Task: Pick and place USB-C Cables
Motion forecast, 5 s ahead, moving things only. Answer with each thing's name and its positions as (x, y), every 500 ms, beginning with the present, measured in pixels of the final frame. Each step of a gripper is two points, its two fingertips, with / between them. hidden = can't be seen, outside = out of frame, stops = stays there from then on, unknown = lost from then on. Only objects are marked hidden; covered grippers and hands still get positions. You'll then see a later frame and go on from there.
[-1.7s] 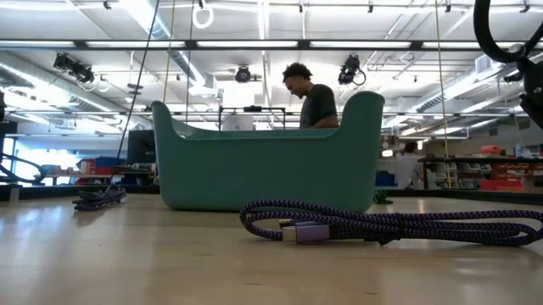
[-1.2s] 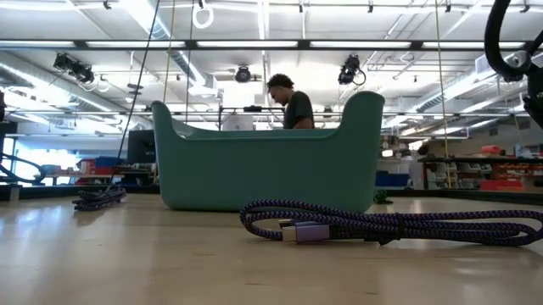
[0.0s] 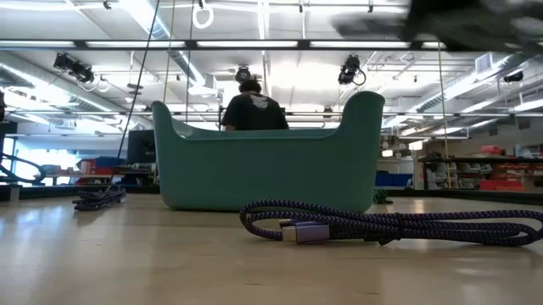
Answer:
gray coiled cable: (440, 32) (345, 32) (310, 47) (298, 85) (282, 96) hidden hidden hidden hidden hidden hidden
robot's right gripper: (400, 36)/(402, 40) (297, 4)/(298, 7) (302, 48)/(302, 50) (293, 86)/(293, 88) (270, 88)/(270, 90) (276, 117)/(276, 119) (283, 165)/(282, 166) (284, 184)/(283, 185) stops

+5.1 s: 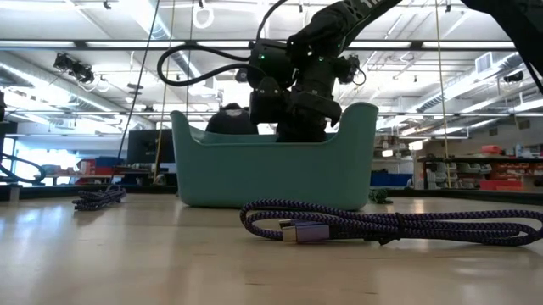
purple braided cable: (99, 198) (99, 198) (99, 198) (99, 198) (99, 198) (99, 198) (99, 198) (99, 198) (98, 198) (97, 197) (134, 101)
robot's left gripper: outside outside outside outside (83, 68)/(95, 65) (65, 138)/(82, 135) (91, 154)/(106, 149) (88, 183)/(116, 178) (94, 207)/(124, 204) (95, 206)/(98, 206) (119, 95)/(121, 95)
robot's right gripper: (286, 187)/(284, 189) (261, 146)/(260, 149) (257, 70)/(257, 71) (315, 68)/(317, 67) (338, 62)/(341, 63) (333, 66)/(335, 66) stops

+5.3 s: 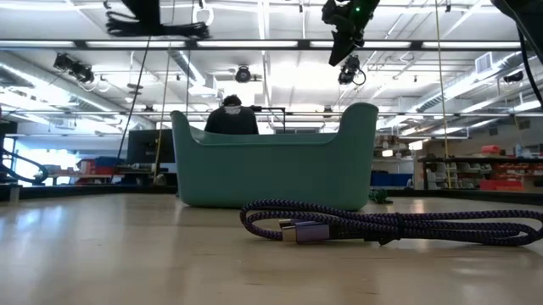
purple braided cable: (157, 27) (232, 38) hidden hidden hidden hidden hidden hidden hidden hidden hidden
robot's left gripper: (157, 37)/(158, 36) (228, 46)/(229, 46) (270, 108)/(270, 107) (277, 154)/(276, 154) (280, 180)/(280, 180) (280, 182)/(280, 182) (281, 181)/(280, 181) (303, 114)/(306, 109) (228, 11)/(234, 10) outside outside
robot's right gripper: (329, 64)/(332, 65) (352, 75)/(355, 75) (366, 80)/(370, 81) (366, 80)/(370, 81) (365, 80)/(369, 81) (364, 79)/(368, 81) (364, 79)/(367, 80) (364, 79)/(367, 80) (353, 75)/(354, 76) (302, 92)/(302, 92) (286, 142)/(286, 142)

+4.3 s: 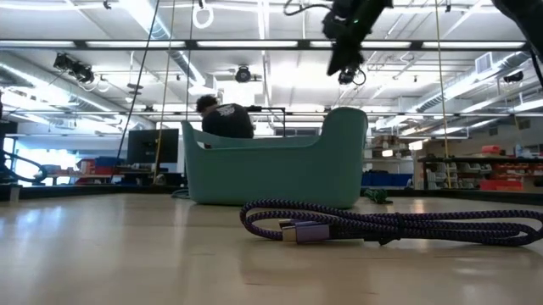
teal plastic bin: (274, 161) (274, 161) (274, 161) (274, 161) (274, 161) (274, 161) (266, 157) (258, 153) (257, 148) stops
robot's right gripper: (327, 74)/(327, 74) (292, 133)/(292, 133) (276, 137)/(276, 137) (268, 134)/(268, 134) (273, 137)/(273, 137) (277, 154)/(277, 154) (265, 146)/(265, 146) (260, 137)/(260, 137) (256, 131)/(256, 131) (316, 133)/(316, 133) (348, 144)/(358, 147)

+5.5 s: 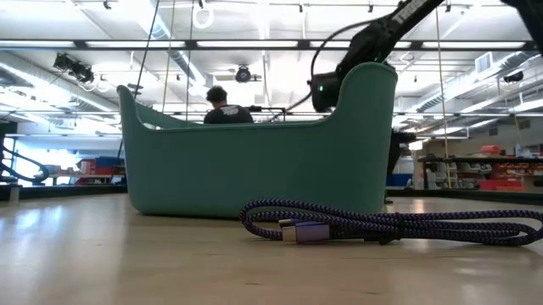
green coiled cable: (375, 196) (376, 194) (364, 157) (332, 97) (303, 80) (280, 67) hidden hidden (288, 74) (298, 68) (305, 85)
teal plastic bin: (259, 147) (259, 147) (259, 147) (259, 147) (259, 147) (258, 144) (259, 131) (288, 138) (292, 143) stops
robot's right gripper: (366, 187)/(384, 184) (374, 207)/(385, 204) (371, 177)/(373, 177) (324, 56)/(325, 59) (299, 28)/(299, 31) (285, 90)/(285, 93) (314, 158)/(314, 160) (299, 133)/(299, 135) (297, 69)/(296, 72) (316, 84)/(314, 86) (318, 89)/(317, 91)

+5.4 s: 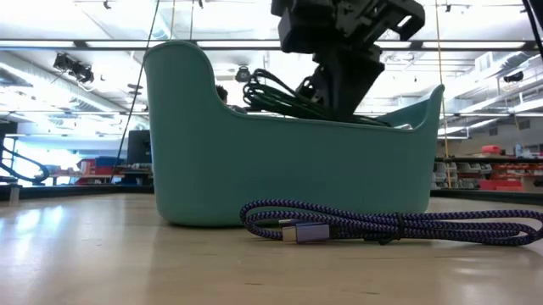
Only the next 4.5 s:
green coiled cable: (316, 105) (315, 116) (314, 127) (314, 133) (319, 135) (316, 130) (313, 129) (314, 134) (315, 137) hidden
robot's right gripper: (339, 123)/(337, 125) (334, 150)/(332, 152) (338, 159)/(337, 161) (340, 157)/(339, 159) (349, 159)/(347, 160) (343, 155)/(341, 156) (333, 154)/(330, 156) (330, 158)/(328, 159) (339, 161)/(337, 162) (352, 208)/(350, 209)

